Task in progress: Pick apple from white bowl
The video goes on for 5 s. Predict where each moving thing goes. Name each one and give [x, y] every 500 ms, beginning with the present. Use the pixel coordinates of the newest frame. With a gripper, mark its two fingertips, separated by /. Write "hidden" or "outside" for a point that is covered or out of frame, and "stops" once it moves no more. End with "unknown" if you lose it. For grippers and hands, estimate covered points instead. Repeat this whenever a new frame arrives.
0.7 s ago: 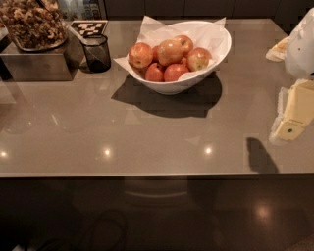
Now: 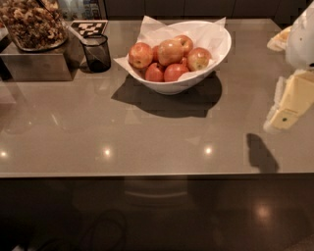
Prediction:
robot gripper: [268, 128]/[269, 46] [263, 108]/[272, 33] [258, 88]/[274, 21] [247, 72]/[266, 13] [223, 64]/[237, 14] [203, 56]/[213, 19] [194, 50]/[198, 29] [190, 55]/[193, 33] [185, 60]/[188, 38] [185, 64]/[186, 43] [187, 68]/[187, 47]

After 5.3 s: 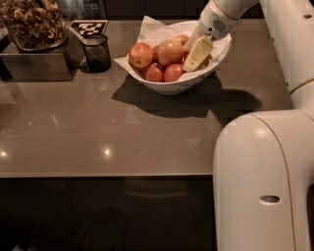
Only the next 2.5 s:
red-yellow apple: [199, 59] [198, 59] [198, 59] [197, 57] [195, 55] [193, 52]
robot gripper: [187, 70]/[186, 49] [188, 74]/[189, 51] [188, 74]/[189, 53] [188, 72]/[188, 52] [185, 67]/[185, 47] [183, 62]/[182, 43]

